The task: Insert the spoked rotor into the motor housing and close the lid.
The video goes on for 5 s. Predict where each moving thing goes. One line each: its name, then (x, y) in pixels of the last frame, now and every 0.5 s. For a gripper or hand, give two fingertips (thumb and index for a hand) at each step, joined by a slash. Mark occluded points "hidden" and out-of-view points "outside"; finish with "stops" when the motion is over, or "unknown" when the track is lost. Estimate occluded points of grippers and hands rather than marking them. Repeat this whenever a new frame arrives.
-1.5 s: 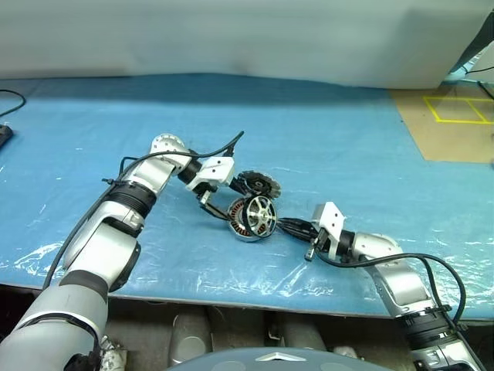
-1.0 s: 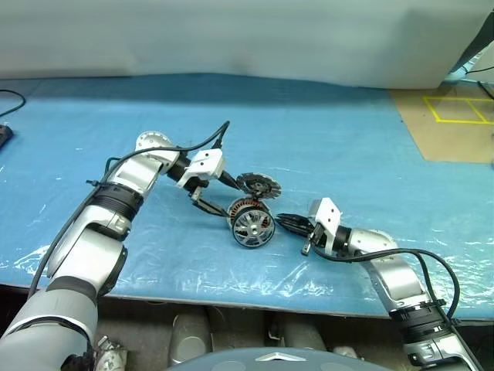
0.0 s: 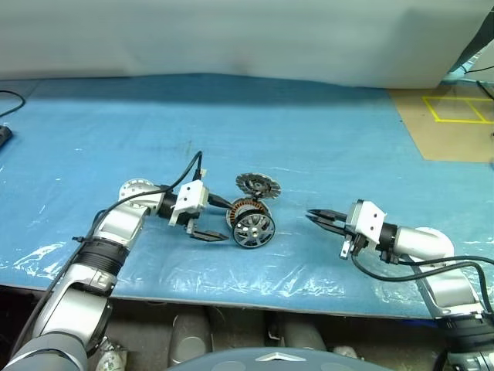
spoked rotor: (253, 229) (253, 229) (253, 228) (253, 226) (253, 215) stops
left gripper: (229, 238)/(234, 206) (234, 235)/(237, 203) (239, 233)/(240, 199) (244, 227)/(242, 193) (244, 219)/(241, 187) (246, 215)/(243, 184) (255, 209)/(255, 174) (252, 220)/(255, 184) (253, 225)/(258, 194) stops
right gripper: (305, 216)/(306, 210) (310, 201)/(312, 196) (315, 186)/(318, 182) (316, 176)/(320, 172) (298, 209)/(310, 191) (297, 214)/(316, 187) (290, 220)/(308, 196) (287, 228)/(303, 202) (289, 236)/(303, 207) (286, 228)/(303, 202) (286, 227)/(303, 202)

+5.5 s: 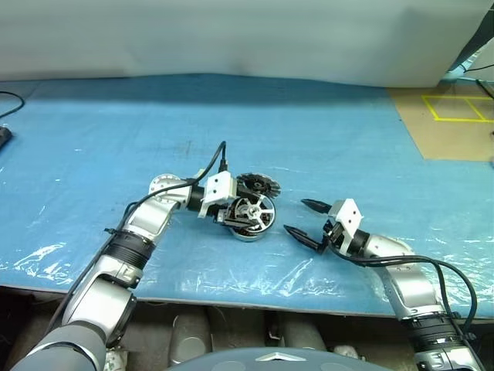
left gripper: (255, 225)/(260, 198) (256, 214)/(259, 204) (255, 213)/(259, 202) (252, 213)/(255, 202) (249, 213)/(252, 203) (249, 215)/(251, 203) (250, 216)/(253, 199) (252, 213)/(253, 192) (242, 226)/(239, 203) stops
right gripper: (283, 225)/(300, 200) (283, 223)/(301, 199) (283, 223)/(301, 199) (284, 232)/(299, 205) (285, 242)/(297, 211) (287, 246)/(298, 214) (284, 243)/(297, 213) (282, 240)/(296, 210) (278, 230)/(292, 200) (286, 230)/(288, 222) (284, 225)/(286, 218)
hand on the right: outside outside outside outside outside outside outside outside (491, 206)/(468, 185) (273, 204)/(262, 201) (255, 217)/(245, 204)

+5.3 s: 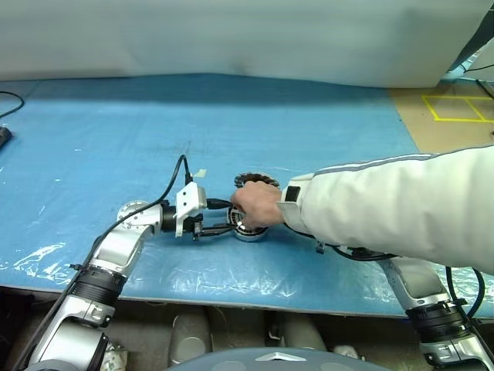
spoked rotor: (249, 217) (250, 217) (253, 219) (258, 222) (262, 223) (263, 223) (262, 222) (262, 221) (261, 220) (261, 217) (301, 171)
motor housing with copper coils: (249, 220) (250, 220) (253, 221) (258, 224) (262, 226) (264, 226) (263, 226) stops
right gripper: (283, 223)/(286, 216) (281, 220)/(284, 213) (282, 217)/(285, 209) (285, 217)/(288, 209) (287, 217)/(291, 209) (285, 212)/(289, 204) (284, 205)/(288, 197) (283, 203)/(287, 195) stops
hand on the right: (245, 225)/(235, 206) (243, 225)/(236, 204) (248, 227)/(238, 207) (258, 233)/(243, 215) (265, 236)/(248, 221) (265, 236)/(247, 219) (262, 237)/(244, 216) (263, 234)/(247, 215) (262, 233)/(244, 214) (262, 229)/(245, 211) (309, 185)/(281, 170)

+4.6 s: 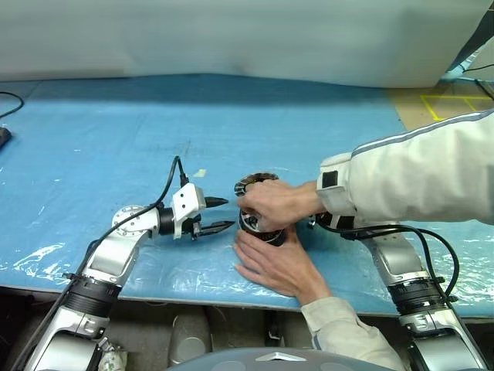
spoked rotor: (261, 216) (312, 160) (387, 117) hidden hidden hidden hidden hidden hidden hidden hidden
left gripper: (235, 223)/(229, 202) (235, 223)/(229, 202) (235, 221)/(228, 201) (234, 219)/(228, 199) (234, 217)/(227, 197) (233, 215)/(226, 195) (222, 176)/(209, 164) (221, 179)/(207, 167) (222, 184)/(209, 171) (222, 188)/(211, 173) (223, 190)/(212, 176)
right gripper: (283, 201)/(287, 194) (284, 201)/(288, 194) (285, 201)/(289, 194) (284, 198)/(289, 191) (284, 195)/(289, 188) (291, 189)/(296, 183) (308, 178)/(315, 174) (315, 172)/(322, 169) stops
hand on the left: (290, 224)/(239, 230) (294, 227)/(242, 230) (329, 282)/(283, 267) outside outside outside outside outside outside (328, 128)/(306, 132) (309, 158)/(288, 158)
hand on the right: (262, 228)/(245, 210) (321, 174)/(290, 159) (394, 145)/(346, 120) outside outside outside outside outside outside outside outside

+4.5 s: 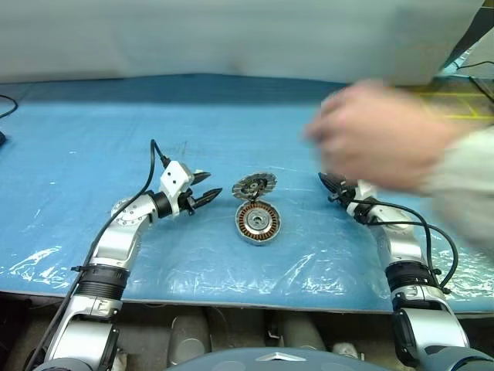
spoked rotor: hidden hidden hidden (295, 178) (290, 194) (289, 197) (290, 198) (290, 197) (289, 197) (291, 200) (289, 206)
left gripper: (222, 188)/(211, 173) (223, 190)/(212, 176) (223, 193)/(213, 178) (224, 195)/(213, 180) (224, 195)/(214, 181) (224, 201)/(214, 185) (226, 217)/(218, 197) (231, 220)/(225, 200) stops
right gripper: (318, 172)/(325, 170) (318, 171)/(325, 169) (317, 170)/(324, 168) (320, 169)/(327, 167) (323, 174)/(330, 170) (330, 172)/(337, 168) (315, 187)/(320, 176) (301, 187)/(303, 170) (299, 198)/(298, 179) (296, 206)/(295, 190) (294, 214)/(294, 199)
hand on the left: (328, 128)/(306, 132) (309, 158)/(288, 158) (290, 189)/(269, 184) (273, 211)/(252, 202) (262, 205)/(241, 214) outside outside outside outside outside outside

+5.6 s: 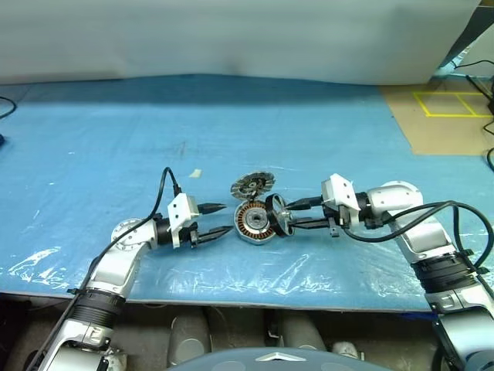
spoked rotor: (279, 215) (275, 210) (269, 207) (263, 210) (260, 210) (259, 212) (261, 212) (256, 220) stops
left gripper: (234, 226)/(228, 206) (232, 229)/(225, 209) (231, 231)/(224, 211) (231, 234)/(223, 214) (231, 235)/(223, 215) (230, 234)/(222, 215) (230, 234)/(222, 215) (230, 233)/(222, 213) (229, 232)/(221, 212) stops
right gripper: (288, 223)/(285, 207) (285, 217)/(280, 201) (280, 214)/(274, 197) (274, 216)/(267, 200) (270, 216)/(263, 199) (271, 217)/(263, 201) (272, 216)/(265, 201) (272, 230)/(259, 191) (265, 224)/(256, 198) (258, 219)/(254, 205) (258, 215)/(258, 210)

